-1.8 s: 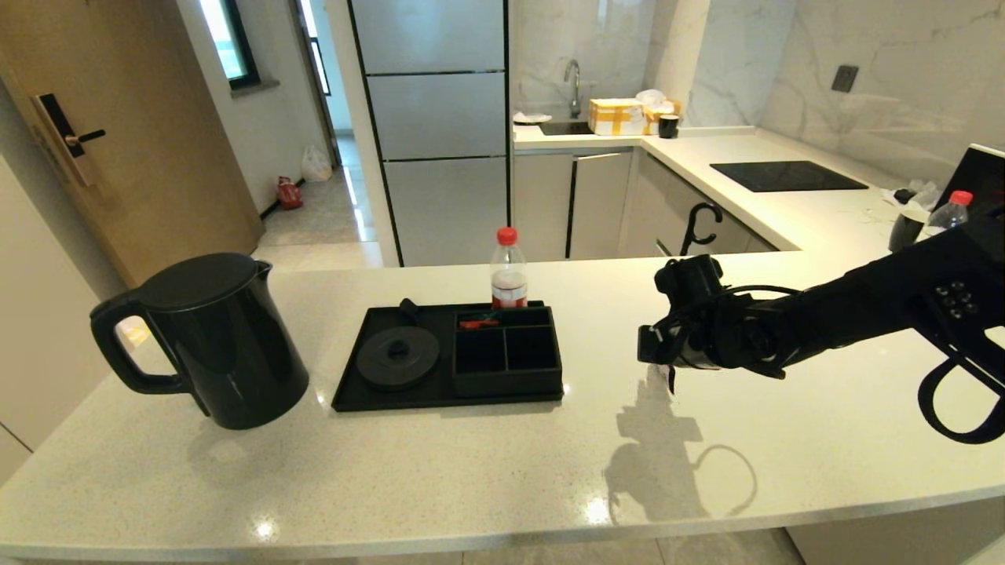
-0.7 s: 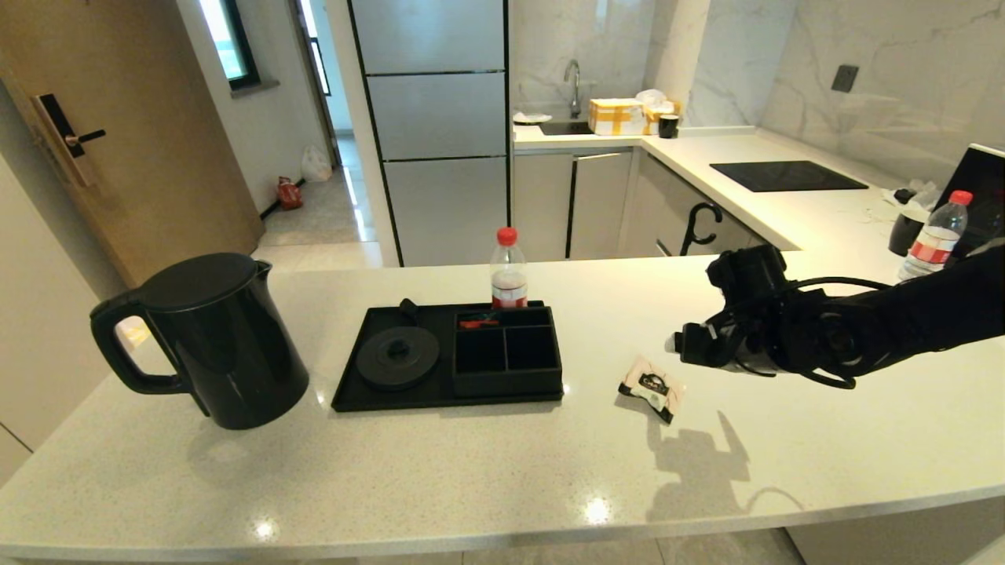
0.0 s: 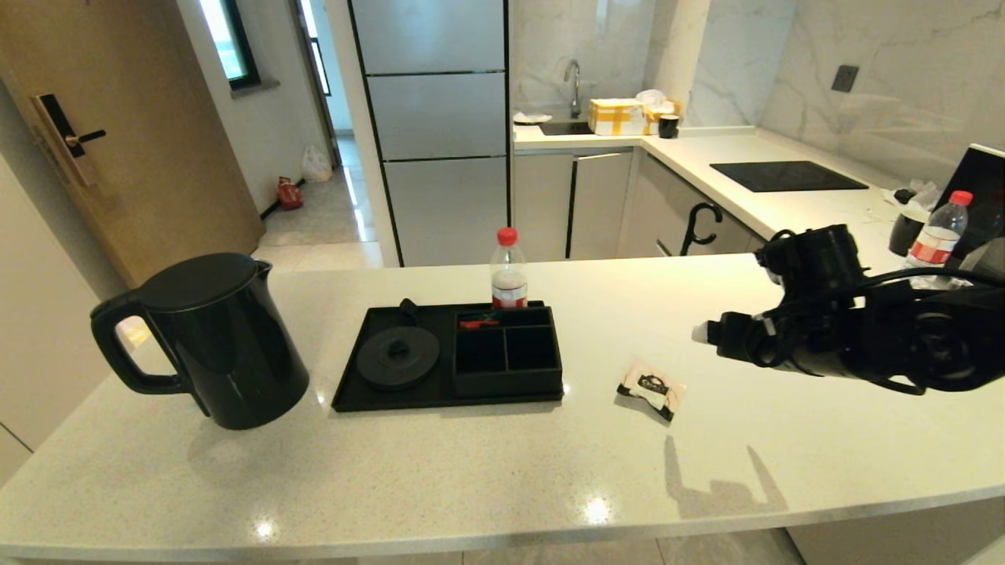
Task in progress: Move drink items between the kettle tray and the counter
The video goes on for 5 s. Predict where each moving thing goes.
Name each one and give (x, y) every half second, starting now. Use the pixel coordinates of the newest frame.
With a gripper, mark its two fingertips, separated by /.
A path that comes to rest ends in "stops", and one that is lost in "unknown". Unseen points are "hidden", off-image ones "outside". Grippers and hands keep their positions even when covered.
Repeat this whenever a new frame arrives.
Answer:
robot's right gripper: (693, 339)/(769, 351) (855, 355)/(874, 360) outside outside stops

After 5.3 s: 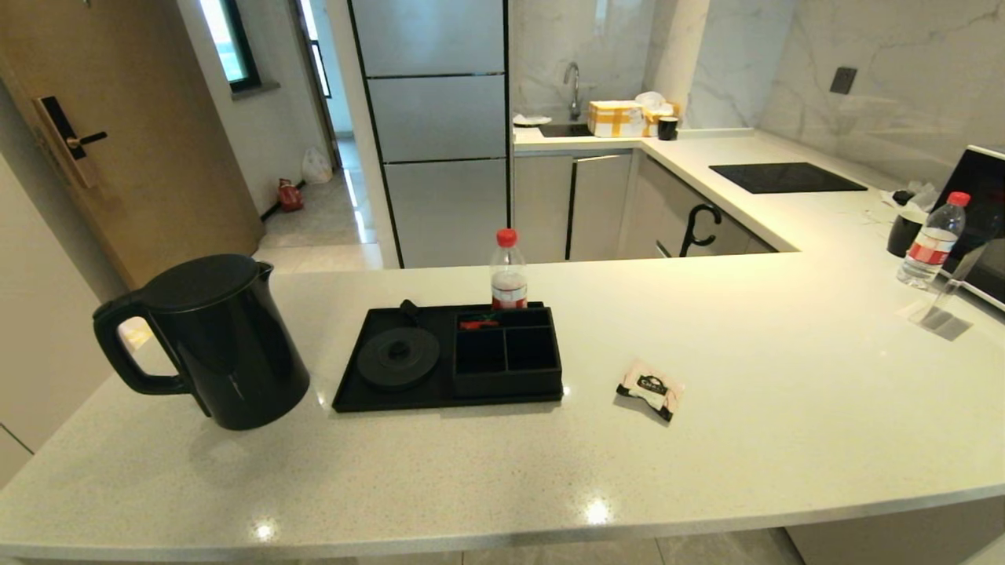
robot's right gripper: outside outside outside outside outside outside outside outside outside outside (1003, 506)/outside

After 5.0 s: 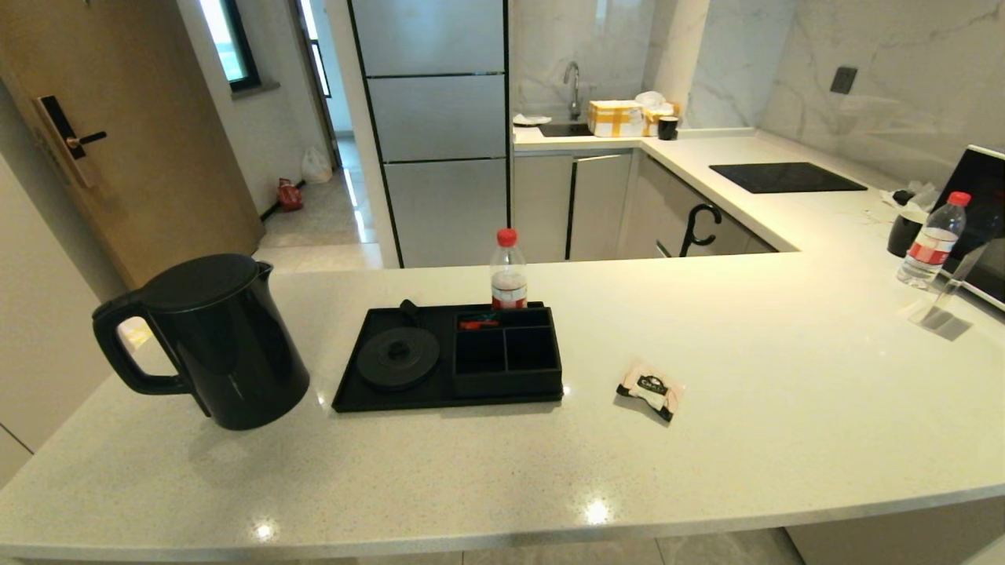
robot's right gripper: (1003, 506)/outside (870, 463)/(872, 464) (780, 445)/(782, 445) (719, 434)/(726, 435) (680, 399)/(721, 389) (653, 402)/(701, 377) (632, 404)/(678, 373) (622, 403)/(666, 371) (626, 410)/(669, 376) (628, 409)/(668, 378) (648, 398)/(652, 395)

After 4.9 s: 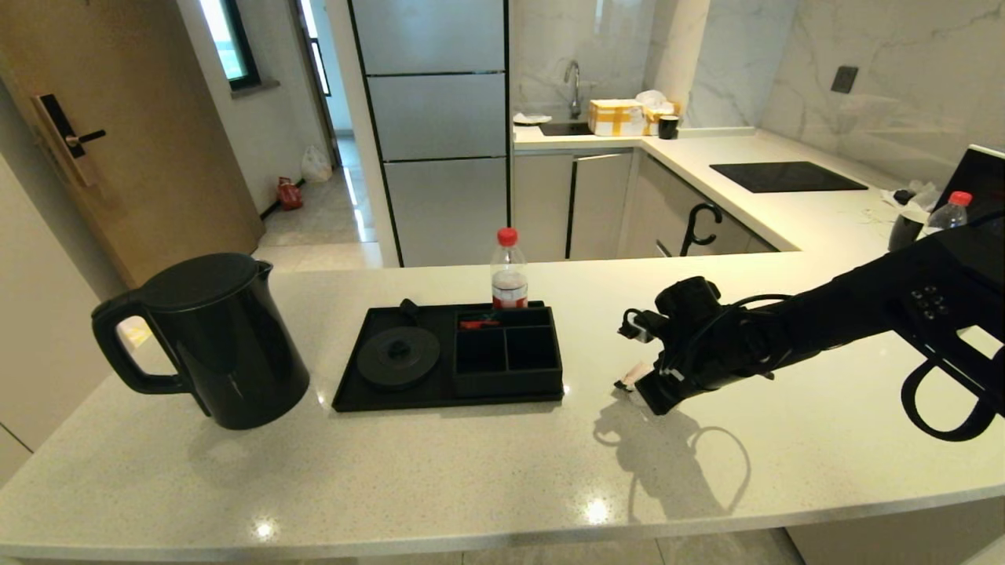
pink and black tea packet: (647, 386) (640, 371) (634, 357) (588, 342) (546, 342) (535, 353) (519, 344) (527, 338) (527, 335) (524, 332) (520, 330)
robot's right gripper: (639, 403)/(659, 387) (650, 396)/(651, 395) (621, 360)/(622, 360) (569, 342)/(571, 341) (533, 342)/(535, 341) (512, 359)/(513, 358) (502, 343)/(503, 342) (510, 335)/(512, 335) (511, 345)/(512, 344) (507, 338)/(509, 338) (506, 325)/(508, 324)

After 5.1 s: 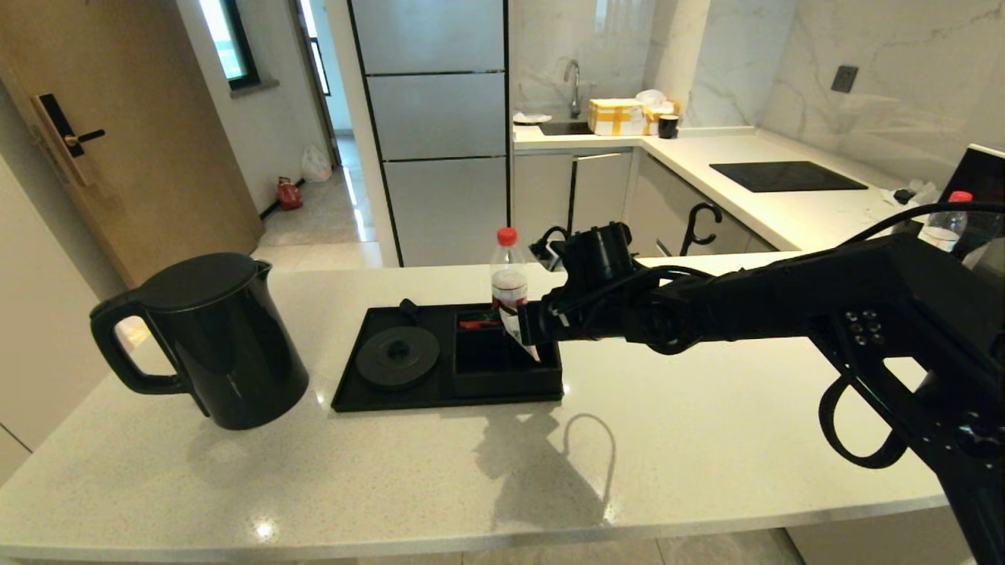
robot's right gripper: (507, 325)/(509, 325) (507, 330)/(509, 330) (507, 331)/(510, 330) (493, 334)/(524, 327) (492, 326)/(536, 318) (579, 304)/(626, 302) (770, 294)/(772, 295) (981, 326)/(983, 327) outside outside outside

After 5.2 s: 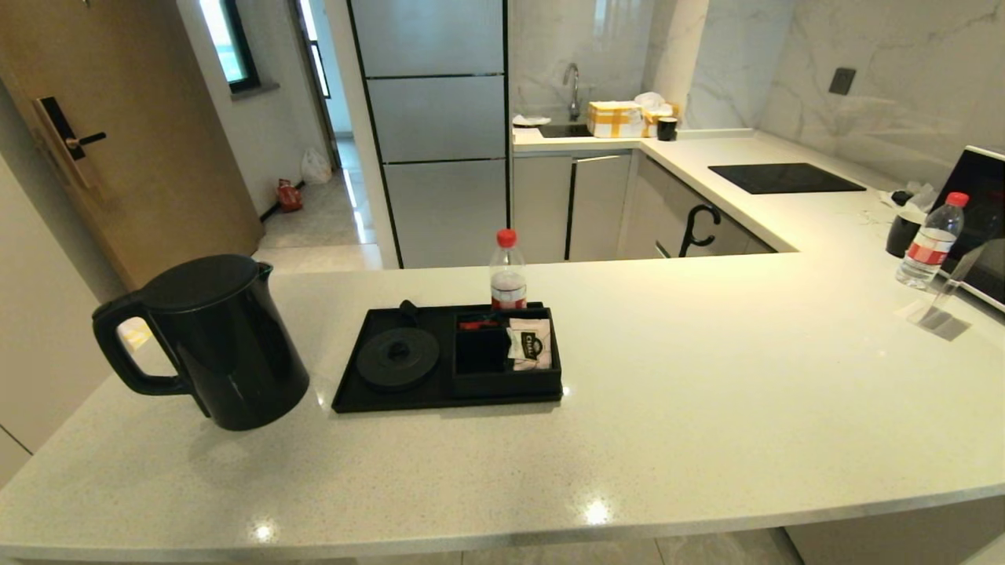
robot's left gripper: outside outside outside outside outside outside outside outside (29, 433)/(34, 431) (73, 414)/(78, 413) (53, 421)/(118, 399)

